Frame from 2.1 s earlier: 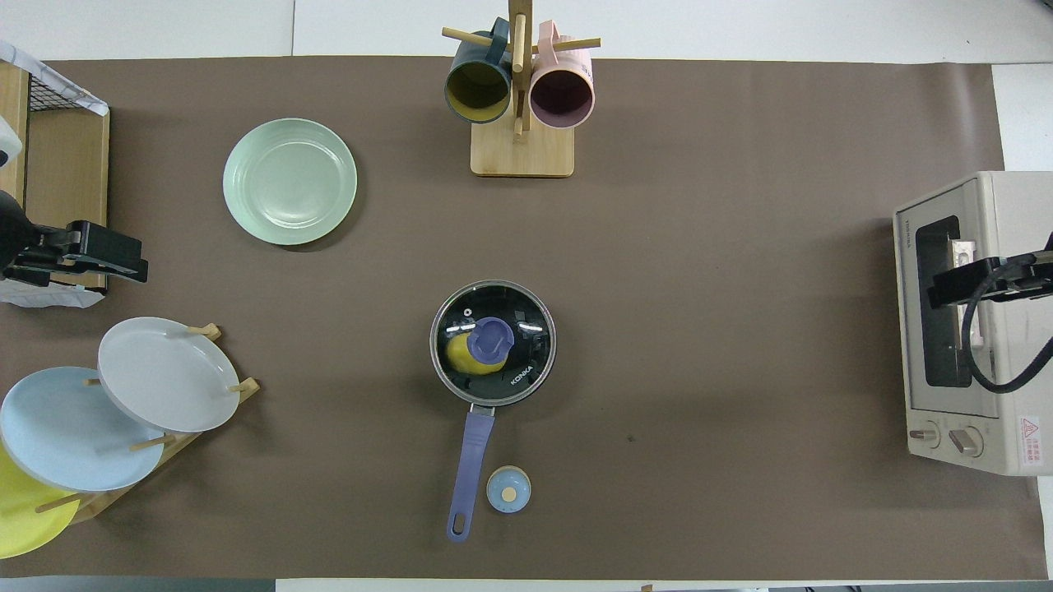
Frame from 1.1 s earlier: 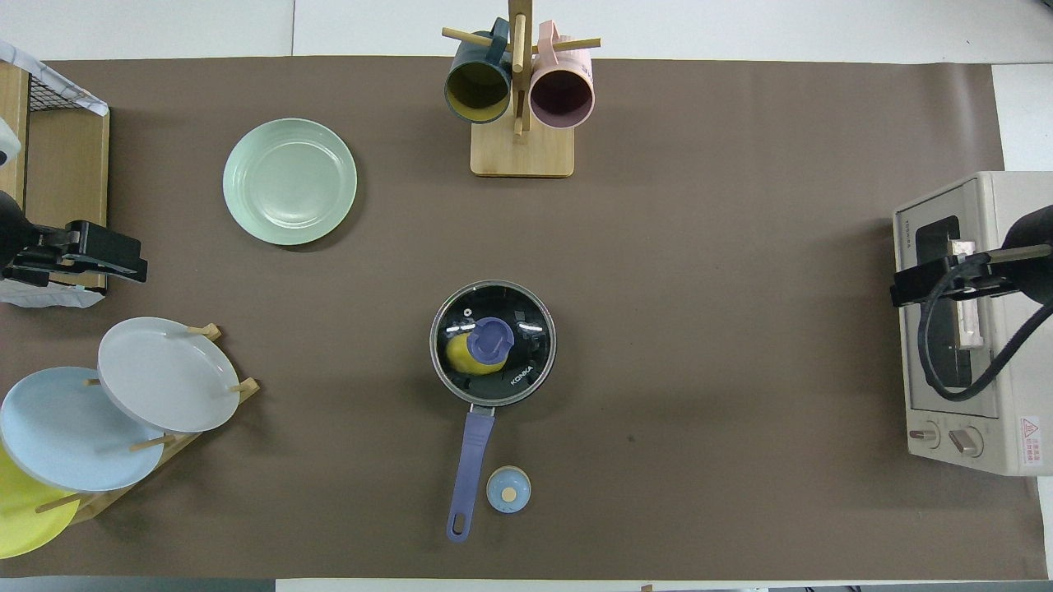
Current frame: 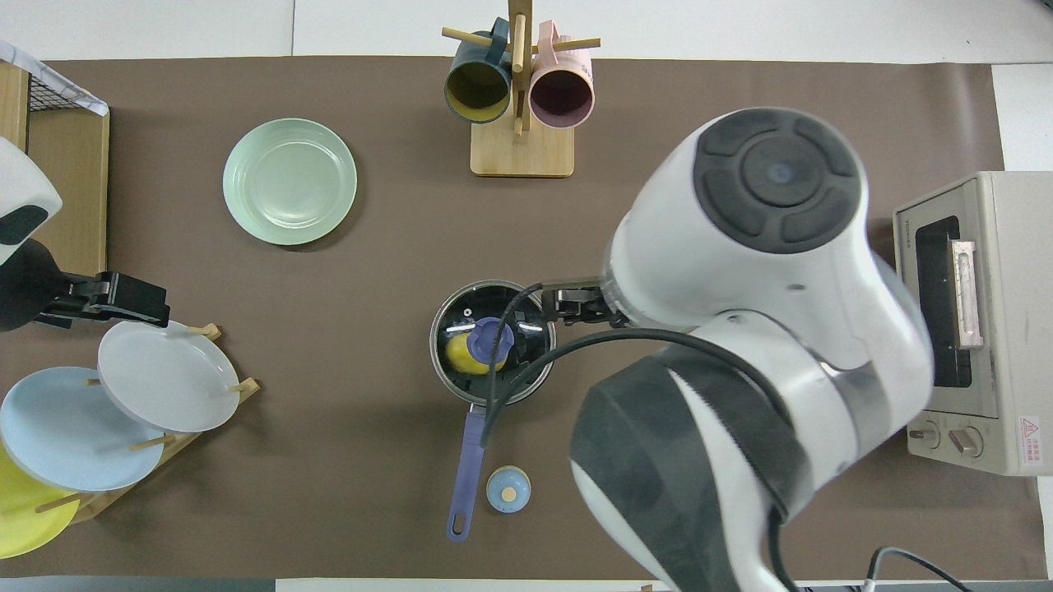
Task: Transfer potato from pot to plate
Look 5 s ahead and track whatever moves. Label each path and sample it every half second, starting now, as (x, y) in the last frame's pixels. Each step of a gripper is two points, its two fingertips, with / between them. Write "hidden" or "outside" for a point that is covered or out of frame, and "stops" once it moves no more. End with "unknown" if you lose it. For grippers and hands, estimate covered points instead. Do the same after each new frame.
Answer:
glass lid with blue knob: (494, 342) (494, 342) (494, 342) hidden (494, 342) (494, 342) (494, 342) hidden (661, 247) (771, 235) (779, 256)
robot's left gripper: (158, 314)/(66, 315) (157, 289)/(64, 290) (151, 277)/(57, 279) (151, 277)/(58, 279) (155, 279)/(62, 281) (156, 281)/(63, 283) (156, 281)/(63, 283) (153, 282)/(61, 284) (237, 300)/(146, 307) (381, 346)/(300, 368) (454, 334)/(387, 368)
robot's right gripper: (663, 312)/(578, 313) (556, 329)/(480, 331) (539, 341)/(467, 348) (526, 336)/(460, 345) (524, 338)/(459, 347) (513, 339)/(469, 346) (513, 338)/(468, 345) (544, 302)/(496, 313) (700, 218)/(655, 233) (801, 226)/(760, 238) (808, 249)/(768, 259)

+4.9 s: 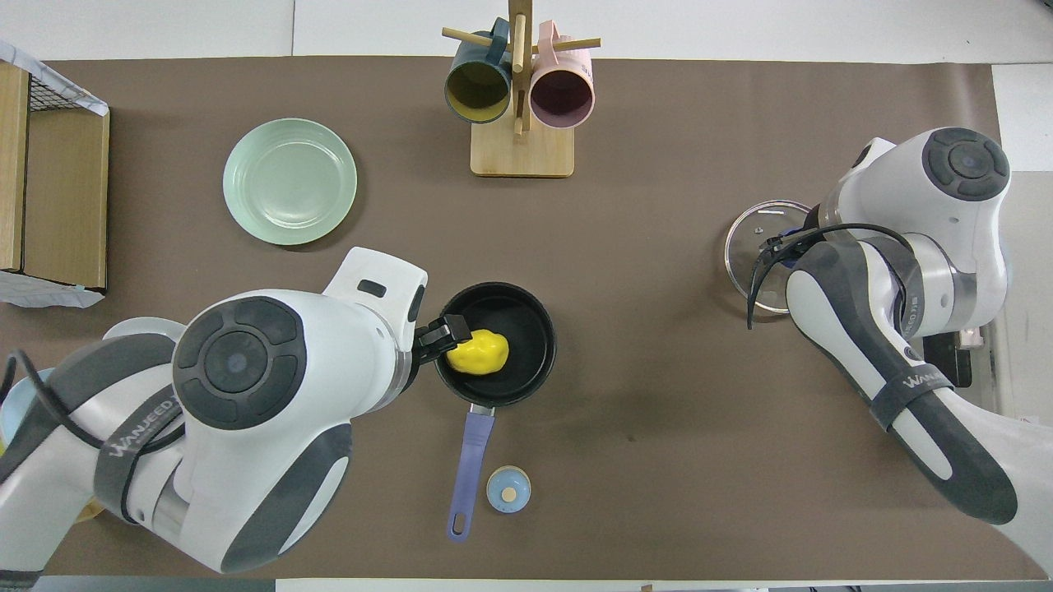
yellow potato: (477, 352) (477, 352) hidden hidden hidden (477, 352) hidden (480, 345) (482, 342) (485, 334) (459, 312)
robot's left gripper: (445, 339)/(376, 371) (499, 314)/(446, 354) (526, 333)/(479, 377) (523, 346)/(480, 391) (509, 329)/(470, 377) (498, 323)/(461, 371) (501, 323)/(465, 371) (499, 325)/(468, 367) (495, 326)/(471, 359) (501, 316)/(476, 350) (478, 296)/(448, 332)
robot's right gripper: (809, 247)/(769, 257) (806, 256)/(764, 266) (839, 243)/(778, 257) (894, 232)/(823, 244) (984, 248)/(898, 259) (999, 260)/(911, 270) (1032, 274)/(940, 281) (1037, 280)/(945, 284) stops

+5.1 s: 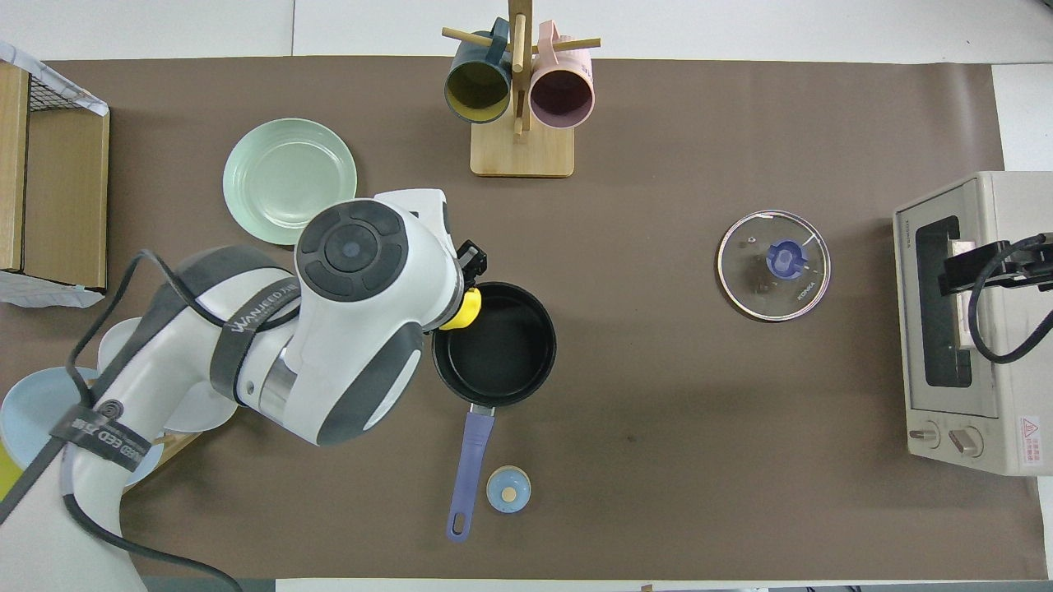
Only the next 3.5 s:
yellow potato: (451, 306) (356, 239) (296, 190) (286, 173) (288, 168) (298, 159) stops
robot's left gripper: (464, 284)/(432, 320) (370, 219)/(330, 247) (306, 171)/(264, 186) (296, 155)/(256, 163) (301, 155)/(260, 162) (291, 150)/(231, 160) (196, 126)/(116, 140) (131, 233)/(37, 246)

